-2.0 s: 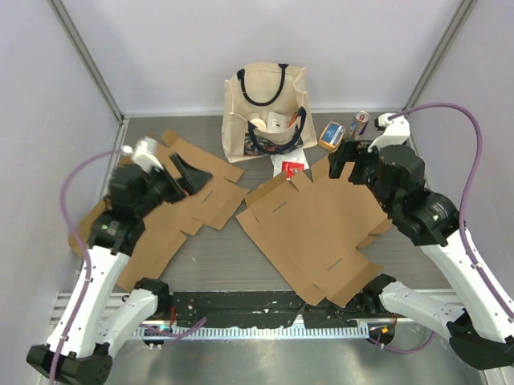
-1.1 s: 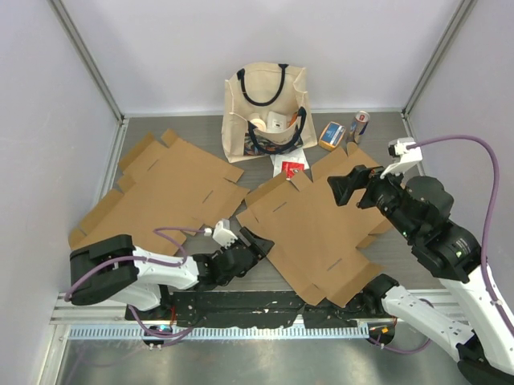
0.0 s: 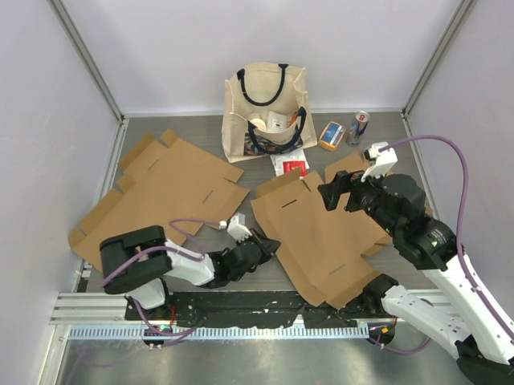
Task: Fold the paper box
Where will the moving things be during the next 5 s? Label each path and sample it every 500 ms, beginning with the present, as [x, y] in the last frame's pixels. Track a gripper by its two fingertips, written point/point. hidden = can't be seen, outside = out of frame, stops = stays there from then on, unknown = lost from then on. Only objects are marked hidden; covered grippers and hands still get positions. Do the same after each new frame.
brown cardboard box blank: [331, 228] [321, 235] [305, 238] [301, 238] [301, 238] [305, 233] [315, 224] [313, 220] [305, 213] [290, 215] [281, 223]
robot's left gripper: [278, 242]/[278, 241] [272, 223]/[272, 223] [244, 219]/[244, 219] [243, 217]/[244, 217] [246, 215]/[247, 216] [206, 184]/[231, 199] [220, 185]/[245, 202] [241, 173]/[266, 187] [266, 191]/[266, 191] [245, 183]/[245, 183] [256, 175]/[256, 176]
robot's right gripper: [319, 186]/[348, 179] [295, 176]/[316, 152] [272, 173]/[280, 145] [273, 187]/[278, 158] [263, 181]/[266, 165] [276, 154]/[277, 153] [301, 142]/[301, 141] [298, 135]/[299, 134] [299, 128]/[300, 127] [299, 149]/[318, 118] [290, 167]/[298, 132]

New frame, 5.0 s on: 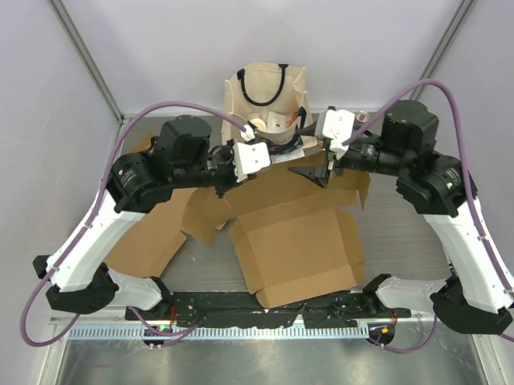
brown cardboard box blank: [281, 224] [280, 226] [274, 222] [274, 215] [279, 210] [283, 206] [283, 205] [281, 206] [283, 212] [289, 220] [297, 220]
robot's left gripper: [256, 175]/[256, 176] [264, 176]/[264, 176] [261, 169]/[261, 170] [197, 120]/[227, 135] [222, 116]/[242, 127] [216, 119]/[239, 134] [226, 126]/[240, 135] [241, 142]/[242, 142] [242, 148]/[244, 149] [224, 143]/[236, 152] [235, 150]/[254, 162]
robot's right gripper: [289, 167]/[297, 132] [288, 167]/[292, 146] [279, 164]/[280, 160] [304, 146]/[304, 146] [304, 147]/[305, 146] [304, 146]/[304, 146] [303, 147]/[303, 147] [294, 148]/[298, 137] [266, 149]/[266, 149] [277, 152]/[277, 151] [289, 150]/[289, 150]

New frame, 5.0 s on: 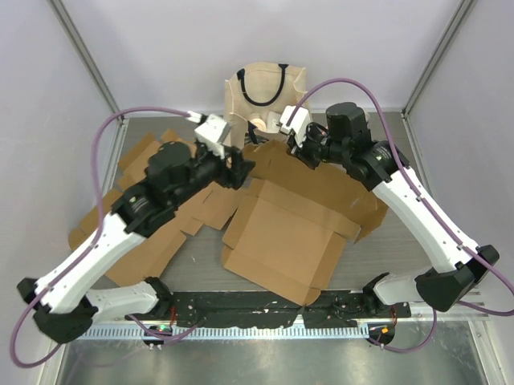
robot's left gripper: [236, 150]/[255, 161] [245, 148]/[264, 158] [255, 150]/[267, 157] [279, 156]/[294, 166] [270, 167]/[285, 178] [241, 183]/[247, 185] [236, 180]/[237, 180] [258, 186]/[261, 186] [236, 192]/[241, 193] [250, 189]/[251, 190] [238, 174]/[239, 174]

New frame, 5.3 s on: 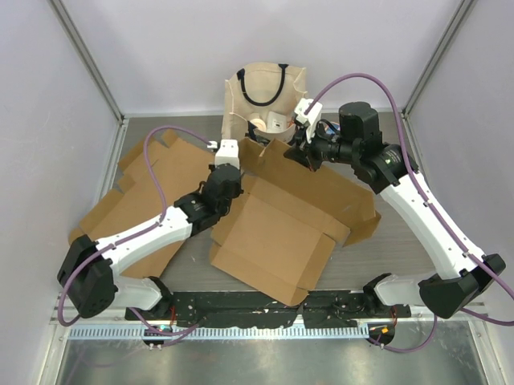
brown cardboard box blank: [288, 218] [291, 215] [285, 214] [284, 212] [284, 207] [290, 211] [293, 215] [308, 223] [312, 227] [311, 226] [310, 223]
robot's left gripper: [234, 171]/[234, 171] [244, 176]/[245, 176] [220, 184]/[224, 183] [224, 179]/[229, 174] [241, 179]/[242, 176] [255, 187]/[255, 186] [236, 194]/[244, 190] [231, 178]/[245, 177] [263, 162]/[276, 165] [270, 164]/[271, 165] [261, 166]/[277, 170]
robot's right gripper: [285, 154]/[285, 153] [286, 155]/[286, 155] [291, 147]/[291, 147] [292, 146]/[292, 146] [294, 139]/[294, 138] [295, 138]/[296, 138] [301, 142]/[302, 141] [296, 158]/[297, 157] [290, 166]/[290, 165] [286, 165]/[299, 152] [324, 146]/[351, 150]

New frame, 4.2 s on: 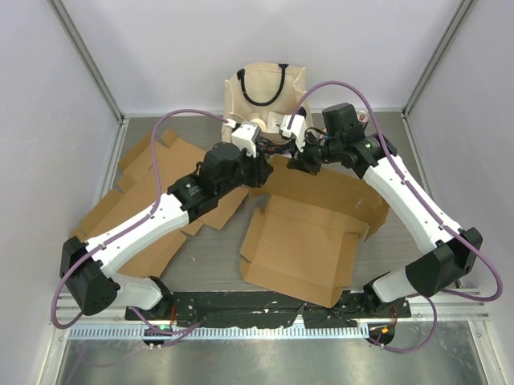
brown cardboard box blank: [311, 228] [310, 225] [310, 222] [309, 223] [302, 227] [293, 229] [292, 229] [292, 229] [291, 233] [289, 234] [296, 229]
robot's left gripper: [265, 165]/[272, 168] [269, 168]/[269, 168] [262, 164]/[278, 168] [264, 167]/[282, 172] [263, 153]/[282, 157] [264, 150]/[280, 156] [269, 148]/[280, 153] [274, 154]/[274, 154] [270, 156]/[270, 156] [266, 160]/[267, 160] [264, 159]/[264, 159]
robot's right gripper: [288, 165]/[288, 165] [293, 151]/[320, 145] [326, 149]/[349, 147] [318, 155]/[330, 144] [318, 157]/[318, 156] [316, 160]/[316, 160] [313, 163]/[313, 163] [317, 160]/[333, 153] [301, 163]/[309, 187] [307, 155]/[307, 176] [309, 163]/[309, 172]

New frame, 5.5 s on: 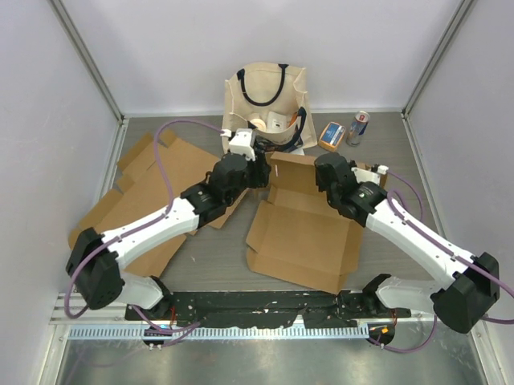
brown cardboard box blank: [312, 219] [317, 222] [320, 224] [319, 224] [317, 224] [320, 226] [324, 228] [327, 230] [330, 230] stops
robot's left gripper: [256, 164]/[270, 166] [243, 172]/[259, 174] [259, 215]/[266, 216] [266, 222]/[267, 222] [261, 219]/[262, 219] [253, 214]/[261, 213] [254, 175]/[261, 174] [268, 197]/[274, 198] [279, 198]/[288, 201] [284, 193]/[293, 198] [284, 187]/[293, 192]
robot's right gripper: [319, 161]/[319, 163] [331, 170]/[331, 171] [331, 169]/[331, 170] [331, 168]/[331, 169] [332, 174]/[332, 175] [338, 177]/[338, 178] [338, 177]/[338, 178] [339, 180]/[339, 181] stops

